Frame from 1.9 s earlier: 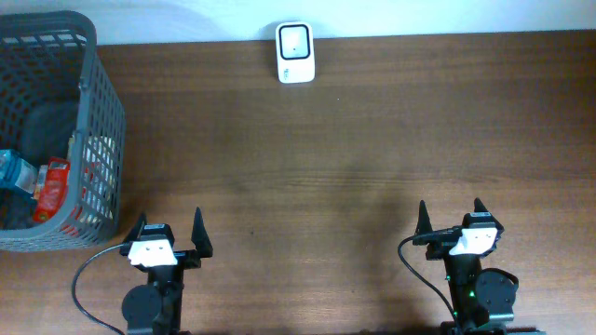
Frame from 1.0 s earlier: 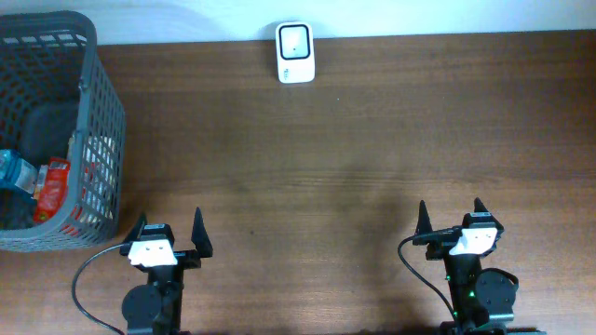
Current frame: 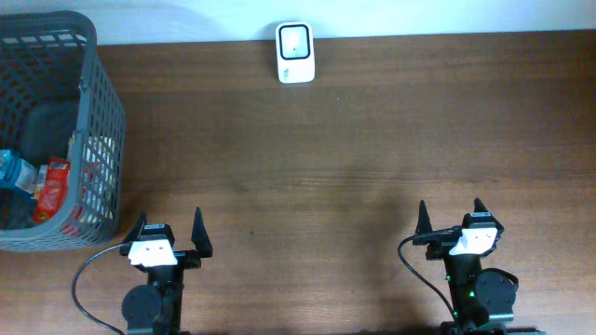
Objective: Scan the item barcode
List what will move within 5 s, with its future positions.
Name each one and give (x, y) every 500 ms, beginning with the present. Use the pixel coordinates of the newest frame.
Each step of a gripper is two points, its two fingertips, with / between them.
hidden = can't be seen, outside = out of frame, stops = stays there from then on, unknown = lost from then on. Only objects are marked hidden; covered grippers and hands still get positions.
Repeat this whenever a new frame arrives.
blue mouthwash bottle: (13, 172) (13, 172) (13, 172) (13, 172) (13, 172) (13, 172) (13, 173) (14, 175) (81, 157) (192, 127) (303, 97)
small orange pack: (41, 183) (41, 183) (41, 183) (41, 183) (41, 183) (41, 183) (41, 183) (41, 183) (37, 184) (30, 185) (22, 186)
robot's left gripper: (146, 215)/(196, 210) (152, 196)/(210, 211) (204, 101)/(244, 141) outside/(18, 12) outside outside/(25, 148) outside/(44, 152) (12, 168)/(35, 160) outside outside (328, 42)/(341, 44)

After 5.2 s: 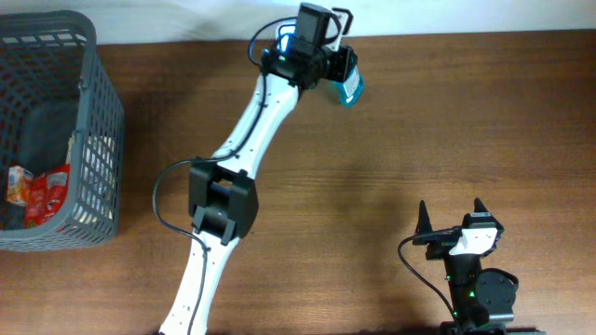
blue mouthwash bottle: (347, 85) (363, 102) (372, 108) stops
red snack packet: (50, 196) (50, 196) (50, 196) (50, 196) (50, 196) (50, 196) (51, 196) (52, 196) (37, 158) (35, 65) (189, 50)
robot's left gripper: (343, 58)/(356, 60) (367, 85)/(380, 89) (367, 72)/(395, 81) (379, 77)/(399, 84) (326, 22)/(369, 30) outside/(23, 45) (3, 174)/(46, 143) (43, 209)/(76, 193) (55, 207)/(60, 205) outside (217, 37)/(222, 37)

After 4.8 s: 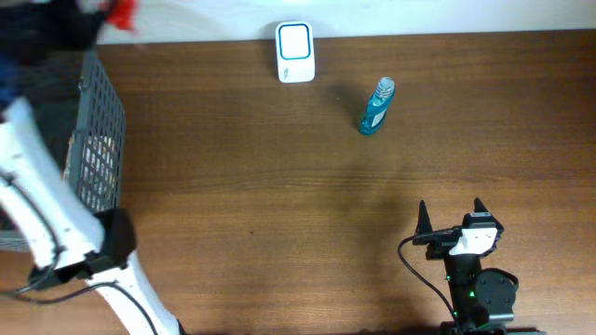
red snack packet: (119, 13) (294, 105) (322, 124) (338, 135) stops
small black packet with white back: hidden hidden hidden hidden hidden hidden hidden hidden (48, 99) (138, 76) (245, 111)
robot's left gripper: outside (289, 109)/(293, 110) (312, 119)/(317, 119) (313, 122)/(341, 118) outside/(56, 20) (29, 142)/(74, 120) (79, 180)/(112, 164) (96, 169)/(96, 169) (46, 87)/(46, 87) (101, 30)/(101, 30) (282, 94)/(282, 94)

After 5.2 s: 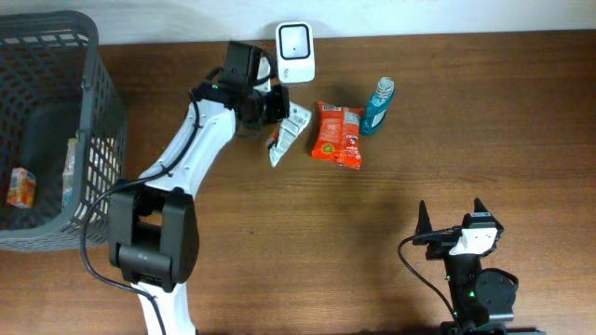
small black packet with white back: (288, 132) (288, 147) stops
pale yellow snack bag: (88, 178) (88, 178) (88, 178) (88, 178) (88, 178) (81, 157) (61, 90) (125, 89) (248, 147) stops
robot's left gripper: (288, 111)/(288, 111) (276, 124)/(316, 119) outside/(26, 65) (51, 150)/(79, 137) (87, 179)/(115, 164) (93, 169)/(93, 169) (24, 49)/(24, 49) (203, 60)/(203, 60) (250, 135)/(258, 134) (181, 45)/(222, 43) outside/(16, 114)

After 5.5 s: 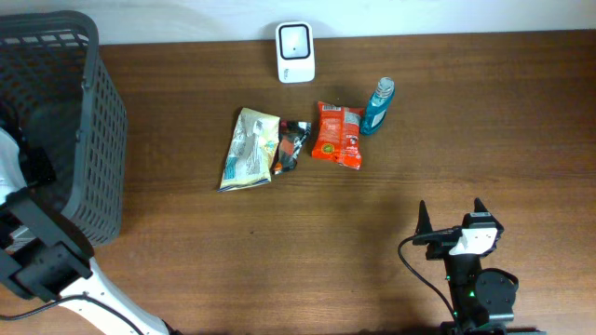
small orange pack: hidden hidden hidden (146, 31) (318, 122) (311, 134) stops
robot's left gripper: (21, 197)/(47, 187) (20, 197)/(43, 189) (38, 178)/(38, 178) (184, 38)/(184, 38) (311, 136)/(316, 137) (252, 99)/(295, 100) (131, 120)/(182, 101) stops
robot's right gripper: (425, 202)/(474, 199) (425, 202)/(474, 199) (425, 202)/(474, 199) (425, 202)/(474, 199) (425, 202)/(474, 199) (425, 202)/(474, 199) (425, 202)/(474, 199) (390, 238)/(432, 197) (399, 126)/(443, 110) (368, 92)/(404, 102) (373, 77)/(394, 89)

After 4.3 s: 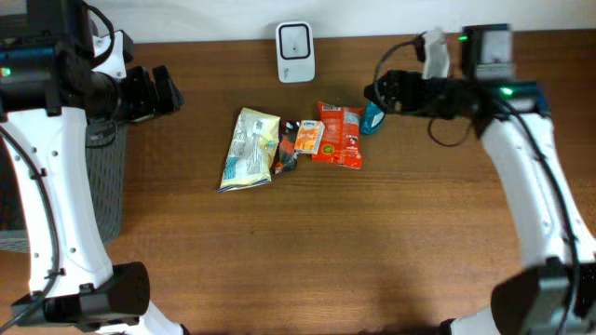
blue mouthwash bottle: (376, 107) (376, 107) (376, 107) (377, 105) (406, 153) (389, 130) (381, 136) stops
robot's right gripper: (367, 92)/(397, 97) (365, 79)/(397, 96) (374, 85)/(392, 95) (380, 84)/(390, 86) (401, 127)/(410, 123) (385, 112)/(391, 106) (373, 118)/(404, 93) (405, 95)/(452, 114) (366, 106)/(405, 121) (369, 111)/(409, 128) (379, 115)/(398, 122)

